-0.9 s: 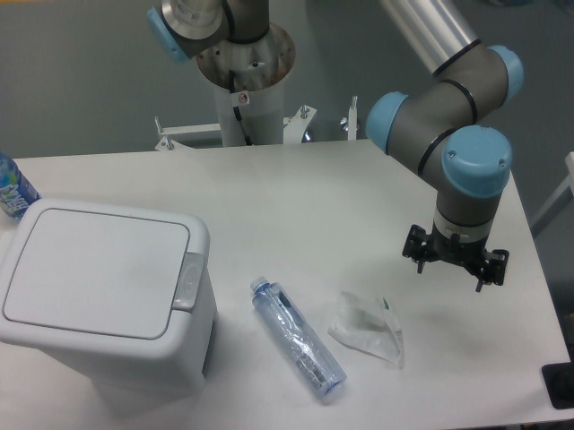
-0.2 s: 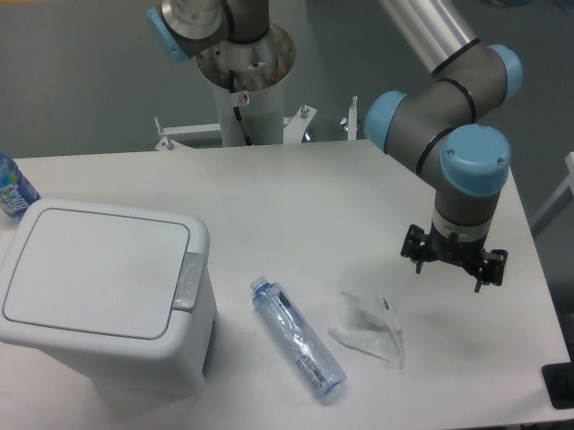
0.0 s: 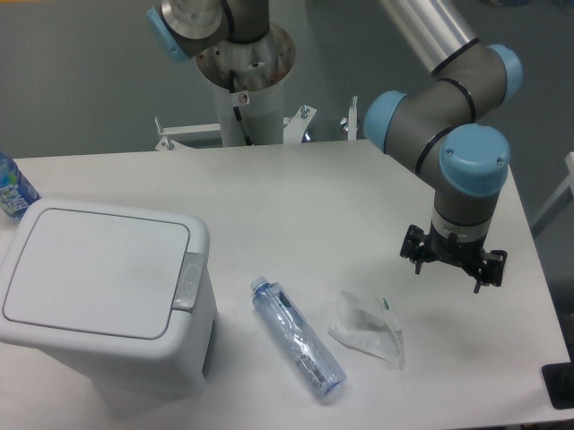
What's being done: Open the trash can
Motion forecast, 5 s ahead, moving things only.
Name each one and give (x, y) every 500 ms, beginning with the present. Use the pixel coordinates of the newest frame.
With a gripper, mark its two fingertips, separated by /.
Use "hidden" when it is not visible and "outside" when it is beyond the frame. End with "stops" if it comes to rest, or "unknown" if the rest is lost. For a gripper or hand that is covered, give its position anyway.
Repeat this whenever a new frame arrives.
white trash can lid: (97, 273) (97, 273) (97, 273) (97, 273) (97, 273) (97, 273) (97, 273) (97, 273) (97, 273) (97, 273) (72, 260)
gripper: (477, 286)/(423, 268) (473, 286)/(418, 274) (465, 292)/(409, 285) (443, 312)/(385, 306) (402, 317)/(337, 308) (354, 318)/(284, 307) (334, 307)/(263, 296) (279, 299)/(209, 285) (275, 304)/(206, 289) (265, 307)/(197, 292) (264, 306)/(197, 291)

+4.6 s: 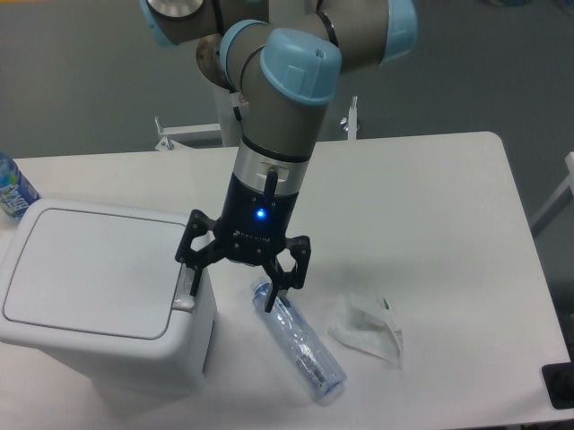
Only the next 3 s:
white trash can lid: (97, 273) (69, 258) (41, 243) (13, 228) stops
gripper: (265, 307)/(197, 292) (264, 307)/(196, 291) (264, 306)/(196, 291) (333, 307)/(263, 297) (436, 311)/(374, 305) (489, 286)/(427, 286) (476, 270)/(419, 257)

